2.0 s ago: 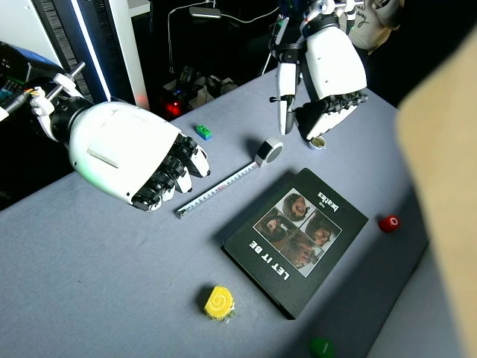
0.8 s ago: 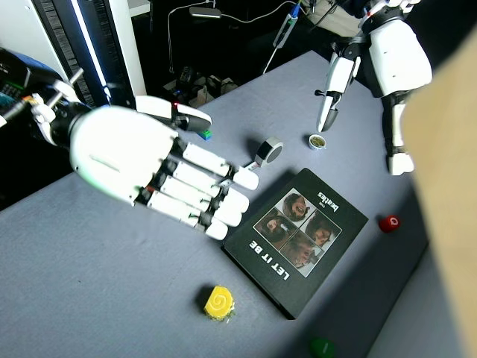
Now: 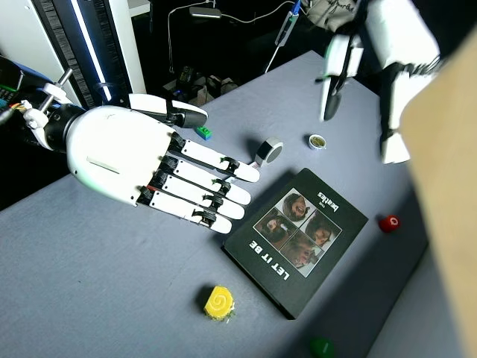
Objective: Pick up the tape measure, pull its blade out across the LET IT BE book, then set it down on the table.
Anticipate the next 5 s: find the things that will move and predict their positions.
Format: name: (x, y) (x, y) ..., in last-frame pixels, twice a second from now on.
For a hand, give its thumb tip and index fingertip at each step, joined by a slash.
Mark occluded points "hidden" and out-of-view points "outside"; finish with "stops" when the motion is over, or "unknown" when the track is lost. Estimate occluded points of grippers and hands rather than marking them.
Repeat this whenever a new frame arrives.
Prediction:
left robot hand: (206, 118)/(258, 177) (206, 133)/(256, 192) (207, 135)/(258, 195) (208, 134)/(259, 192) (205, 134)/(257, 191) (206, 133)/(258, 189) (206, 133)/(258, 188) (207, 132)/(259, 186) (208, 128)/(261, 182) stops
right robot hand: (326, 120)/(388, 162) (285, 127)/(309, 166) (263, 125)/(279, 163) (281, 134)/(306, 169) (275, 131)/(305, 160) (268, 131)/(298, 157) (260, 131)/(289, 155) (259, 133)/(287, 155) (261, 135)/(289, 156) (259, 137)/(286, 158) (256, 139)/(283, 160)

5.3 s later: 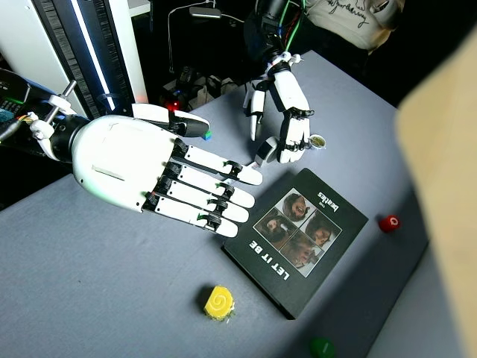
silver and black tape measure: (268, 151) (267, 150) (265, 149) (268, 148) (290, 148) (318, 146) (334, 147) (344, 147) stops
left robot hand: (208, 128)/(262, 180) (208, 127)/(262, 179) (209, 127)/(262, 178) (209, 129)/(263, 184) (221, 150)/(274, 203) (242, 184)/(288, 223) (256, 203)/(293, 232) (272, 218)/(307, 244) (273, 219)/(308, 244) (270, 221)/(304, 246) (269, 225)/(303, 251)
right robot hand: (254, 140)/(281, 161) (256, 142)/(277, 161) (257, 144)/(274, 160) (261, 142)/(276, 159) (282, 141)/(299, 160) (310, 140)/(328, 159) (324, 142)/(344, 160) (332, 142)/(355, 160) stops

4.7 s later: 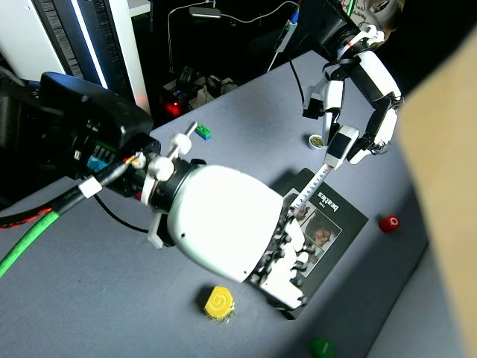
left robot hand: (268, 224)/(303, 249) (268, 226)/(303, 252) (266, 229)/(299, 255) (264, 230)/(297, 256) (263, 230)/(297, 257) (263, 231)/(296, 257) (263, 232)/(295, 256) (267, 234)/(287, 251) (270, 235)/(277, 242) (262, 236)/(269, 243) (239, 263)/(247, 272)

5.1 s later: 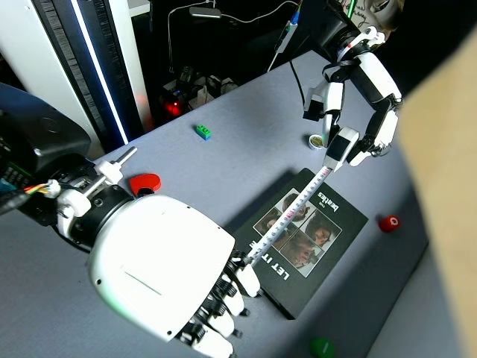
left robot hand: (234, 270)/(242, 280) (252, 245)/(262, 254) (261, 241)/(271, 253) (268, 238)/(279, 251) (269, 235)/(285, 251) (268, 232)/(300, 257) (268, 237)/(301, 262) (268, 236)/(300, 260) (264, 238)/(294, 261) (262, 241)/(290, 264) (261, 243)/(289, 266)

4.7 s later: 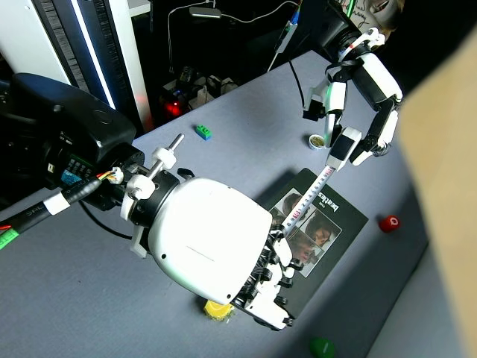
left robot hand: (261, 243)/(288, 266) (262, 243)/(289, 266) (263, 243)/(289, 266) (268, 243)/(283, 257) (269, 244)/(277, 252) (258, 247)/(266, 255) (245, 254)/(253, 263) (229, 269)/(239, 280) (211, 293)/(224, 307) (195, 317)/(214, 335) (198, 306)/(222, 327)

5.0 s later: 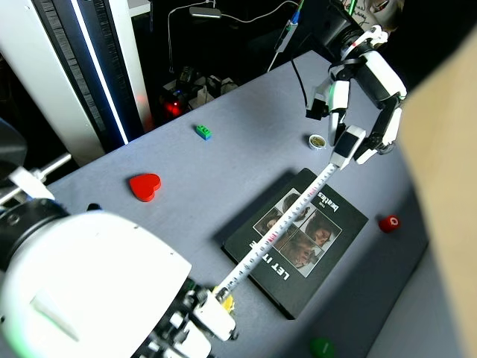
silver and black tape measure: (347, 147) (344, 147) (345, 152) (344, 157) (349, 161) (354, 163) (347, 163) (344, 162) (345, 162) (339, 154) (323, 137)
left robot hand: (198, 306)/(222, 327) (214, 250)/(257, 275) (216, 217)/(256, 236) (213, 215)/(253, 233) (212, 213)/(251, 231) (212, 212)/(252, 229) (212, 211)/(251, 228) (213, 208)/(253, 227) (218, 201)/(265, 234) (223, 185)/(278, 229) (228, 157)/(292, 205)
right robot hand: (335, 142)/(358, 160) (332, 142)/(356, 161) (334, 147)/(354, 165) (332, 152)/(352, 169) (337, 156)/(356, 173) (343, 158)/(361, 175) (336, 158)/(353, 175) (333, 158)/(351, 174) (334, 156)/(352, 174) (329, 148)/(346, 167) (314, 131)/(329, 150)

